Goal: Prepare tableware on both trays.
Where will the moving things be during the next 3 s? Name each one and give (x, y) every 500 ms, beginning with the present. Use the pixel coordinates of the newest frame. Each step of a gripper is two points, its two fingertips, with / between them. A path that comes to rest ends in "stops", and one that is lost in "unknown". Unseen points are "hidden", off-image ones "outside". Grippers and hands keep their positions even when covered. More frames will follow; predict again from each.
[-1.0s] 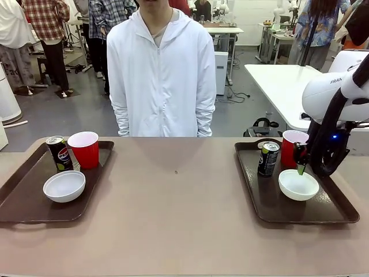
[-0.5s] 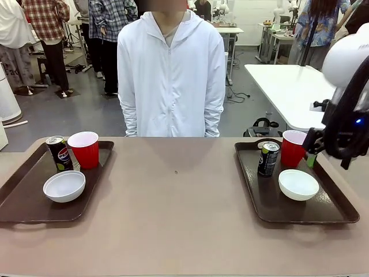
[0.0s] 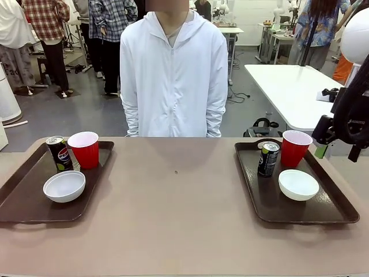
robot's right gripper: (351, 160)/(319, 157) (350, 163)/(318, 160) (350, 163)/(318, 160) (345, 161)/(316, 152) (360, 153)/(353, 128) outside outside

